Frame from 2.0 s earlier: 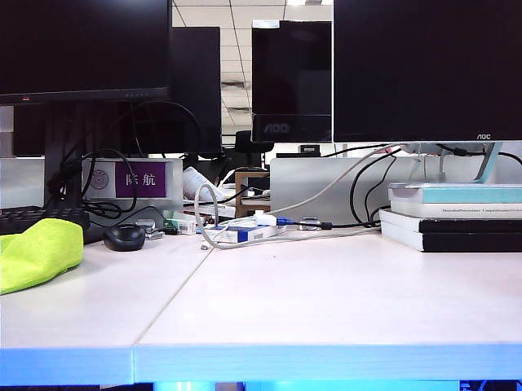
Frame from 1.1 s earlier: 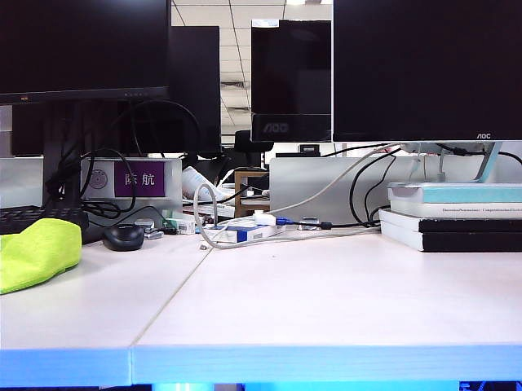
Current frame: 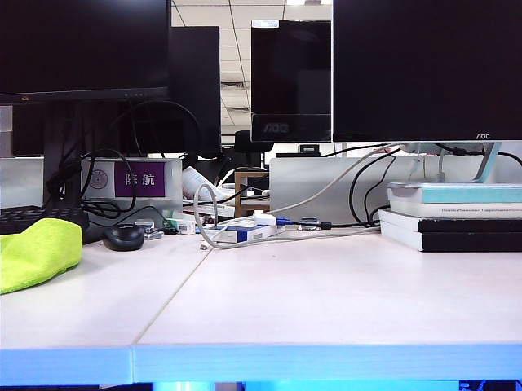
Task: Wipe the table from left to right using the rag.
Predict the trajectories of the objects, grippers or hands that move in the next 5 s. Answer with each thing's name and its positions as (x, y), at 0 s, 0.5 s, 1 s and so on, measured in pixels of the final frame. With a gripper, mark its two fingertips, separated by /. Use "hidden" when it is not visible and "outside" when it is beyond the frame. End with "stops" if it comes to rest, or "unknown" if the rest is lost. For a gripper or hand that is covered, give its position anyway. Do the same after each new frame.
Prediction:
lime green rag: (34, 254) (34, 254) (34, 254) (34, 257) (34, 262) (31, 264) (49, 272) (79, 281) (111, 285) (199, 285) (284, 285)
robot's left gripper: outside (18, 111)/(18, 111) (12, 192)/(43, 190) (12, 238)/(43, 238) (12, 265)/(40, 266) (12, 274)/(13, 274) (39, 284)/(40, 285) (101, 290)/(102, 290) (134, 299)/(134, 299) (223, 289)/(223, 289) (313, 294)/(314, 294)

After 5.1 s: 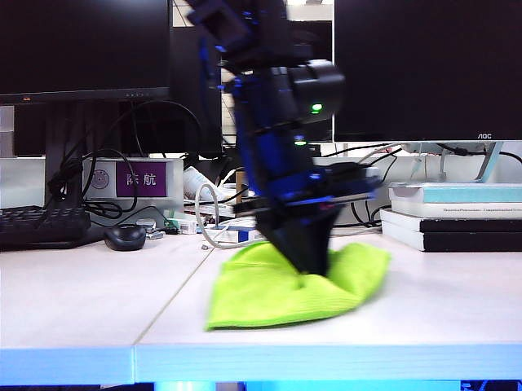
lime green rag: (295, 285) (342, 285) (405, 288) (459, 290) (481, 293) (491, 289) (497, 284) (503, 279) (506, 276) (504, 277) (501, 271)
robot's left gripper: (323, 294)/(324, 295) (371, 296)/(372, 296) (437, 301)/(438, 301) (506, 305)/(508, 305) outside outside outside outside outside outside outside

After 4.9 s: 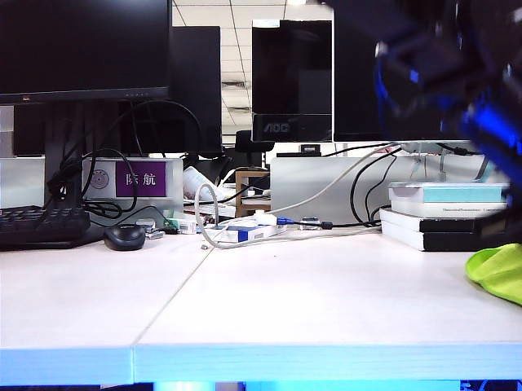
lime green rag: (501, 271) (501, 270) (503, 259) (504, 250) (509, 253) (519, 265) (514, 214) (505, 205) (496, 254) stops
robot's right gripper: outside outside outside outside outside outside outside outside outside outside (515, 62)/(515, 62)

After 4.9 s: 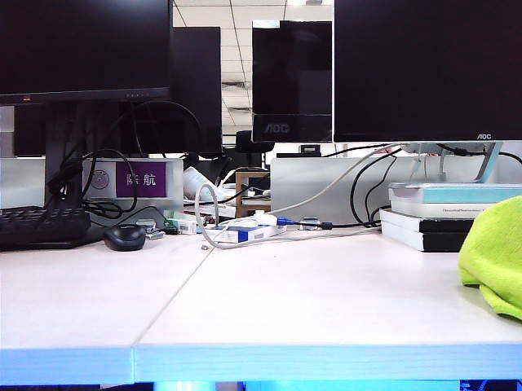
robot's right gripper: outside (517, 187)/(517, 187) (514, 212)/(514, 212) (514, 212)/(514, 212) (515, 212)/(515, 212) (515, 213)/(515, 213) (515, 213)/(515, 213) (515, 213)/(515, 213) (515, 213)/(515, 213) outside outside

